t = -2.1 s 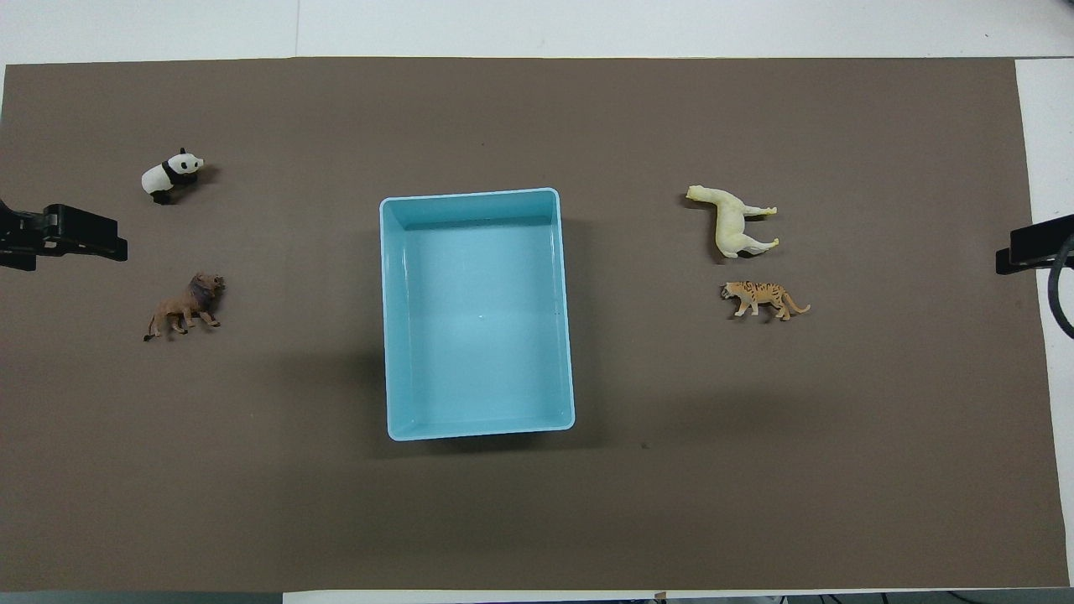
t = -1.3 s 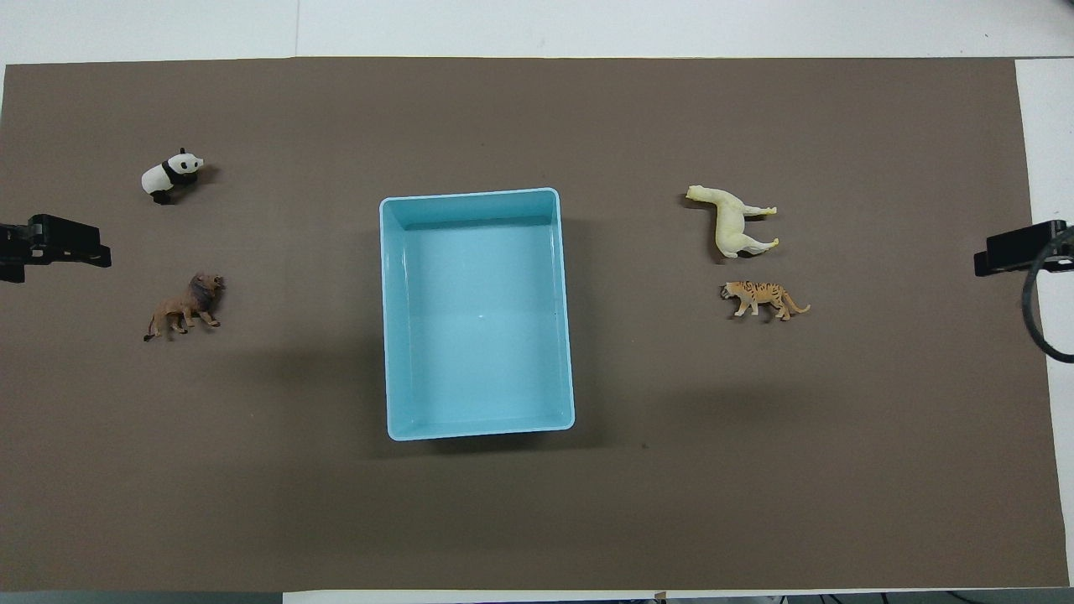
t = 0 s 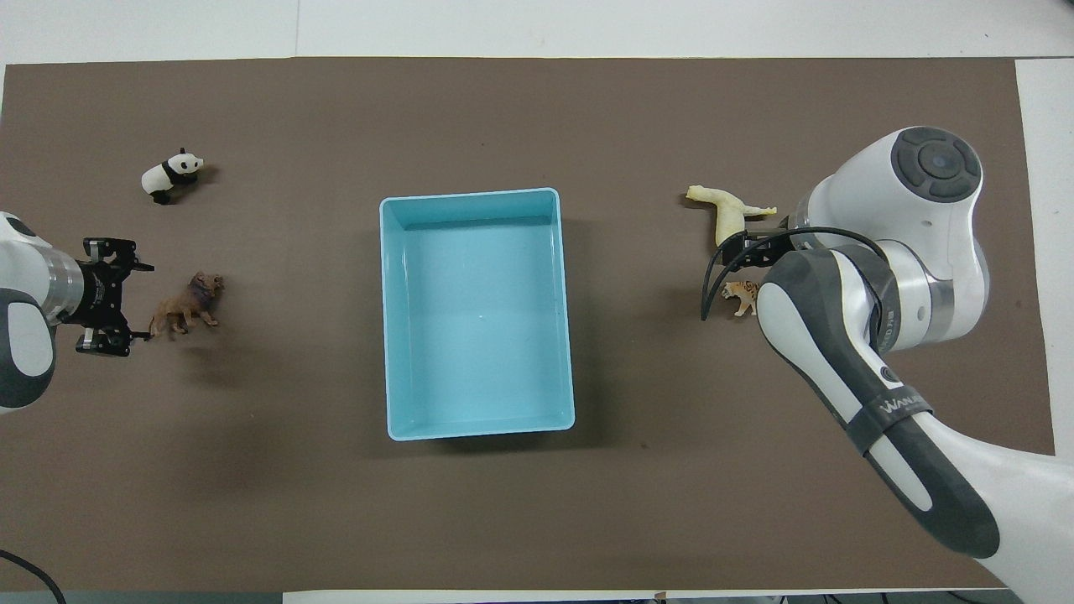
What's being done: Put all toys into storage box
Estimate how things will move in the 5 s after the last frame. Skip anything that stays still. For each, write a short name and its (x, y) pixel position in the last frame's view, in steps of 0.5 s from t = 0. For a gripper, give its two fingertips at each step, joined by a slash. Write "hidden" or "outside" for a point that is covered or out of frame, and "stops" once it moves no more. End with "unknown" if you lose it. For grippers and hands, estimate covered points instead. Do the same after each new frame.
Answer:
brown toy lion: (188, 307) (188, 307) (193, 304) (209, 289) (327, 244) (514, 298) (490, 276) (482, 270) (482, 270) hidden (482, 260)
orange toy tiger: (764, 300) (764, 300) (764, 300) (764, 297) (768, 293) (772, 286) (772, 270) (774, 260) hidden hidden (461, 376)
robot's left gripper: (143, 269)/(140, 330) (173, 280)/(172, 338) (190, 285)/(187, 333) (203, 276)/(200, 299) (333, 227)/(328, 255) (501, 269)/(487, 312) (399, 198)/(391, 273) (118, 150)/(107, 227) (119, 137)/(111, 202) (114, 151)/(124, 209) (126, 149)/(142, 204)
robot's right gripper: (797, 267)/(734, 265) (795, 303)/(734, 299) (795, 312)/(735, 307) (794, 316)/(736, 311) (779, 319)/(744, 316) (768, 312)/(754, 311) (765, 295)/(758, 295) (731, 260)/(723, 259) (545, 267)/(536, 264) (461, 285)/(432, 277) (589, 235)/(511, 226)

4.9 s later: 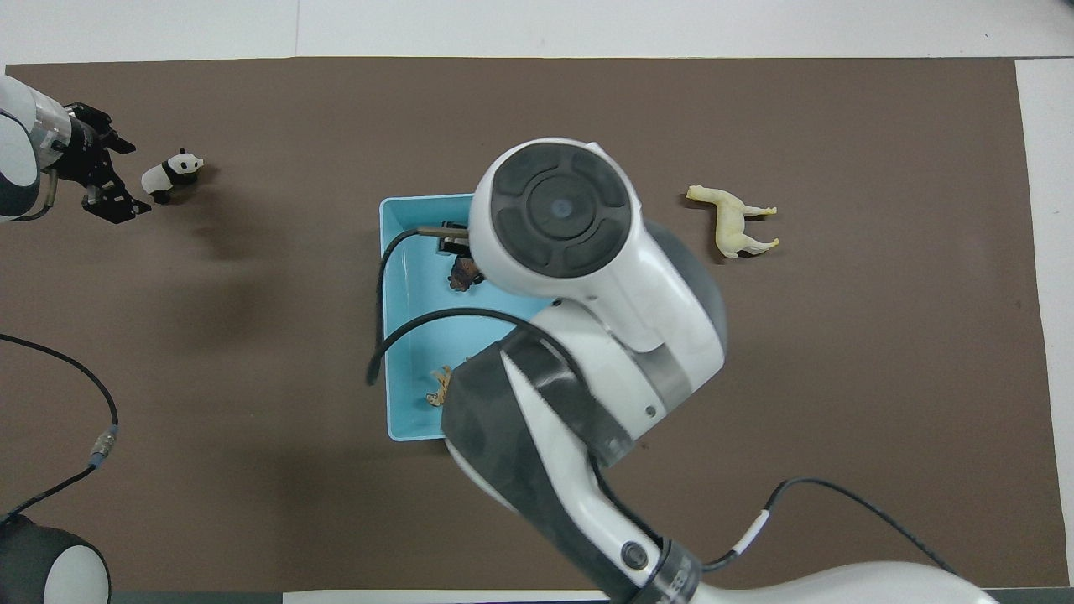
toy panda: (173, 174) (173, 174) (173, 174) (174, 174) (228, 180) (357, 195) (468, 272) (496, 338) hidden hidden hidden
cream toy llama: (732, 221) (732, 221) (732, 221) (732, 221) (732, 221) (733, 221) (735, 206) (682, 166) (485, 207) (447, 263) (455, 297)
robot's left gripper: (125, 150)/(141, 206) (133, 147)/(154, 200) (147, 159)/(168, 211) (158, 175)/(166, 197) (165, 165)/(173, 189) (285, 143)/(287, 174) (449, 249)/(443, 283) (401, 221)/(385, 289) (207, 187)/(175, 262) (115, 219)/(44, 270) (123, 274)/(40, 292)
robot's right gripper: (550, 261)/(474, 248) (740, 169)/(667, 170) (774, 192)/(709, 198) (760, 205)/(701, 214) (758, 221)/(703, 230) (743, 229)/(716, 233) (744, 218)/(717, 219) (687, 193)/(654, 188) (495, 236)/(460, 229) (471, 251)/(434, 243) (526, 230)/(452, 219)

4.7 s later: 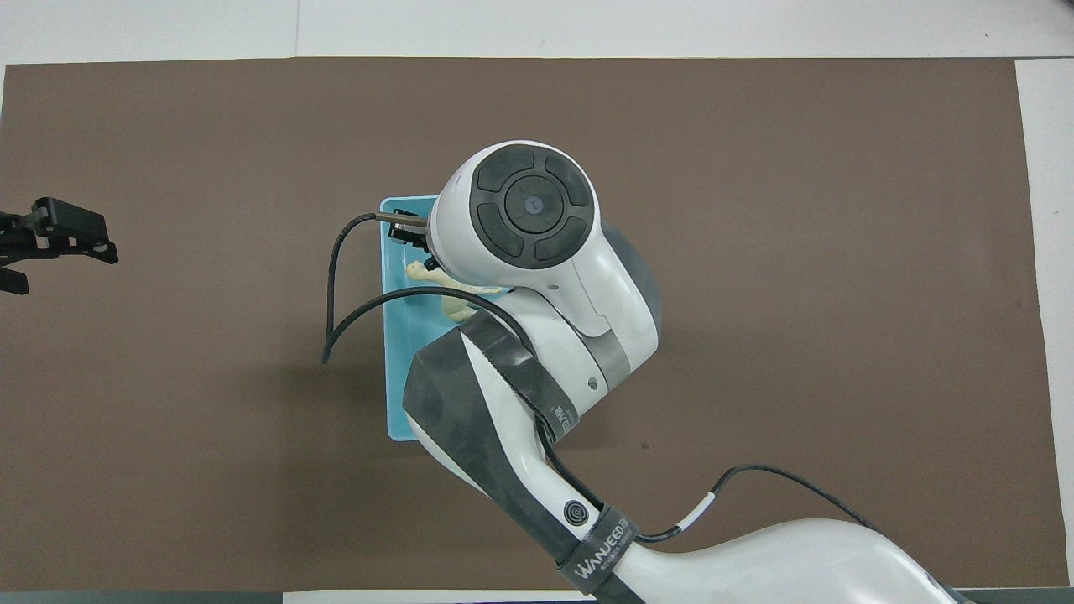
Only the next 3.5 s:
robot's left gripper: (106, 254)/(22, 283) (127, 280)/(42, 293) (123, 284)/(40, 284) (159, 283)/(77, 278) stops
robot's right gripper: (482, 252)/(426, 239) (600, 188)/(524, 184) (886, 135)/(799, 132) (974, 192)/(886, 188) (960, 225)/(875, 221) (983, 234)/(897, 236) (1001, 238)/(914, 241) (1005, 242)/(918, 244)

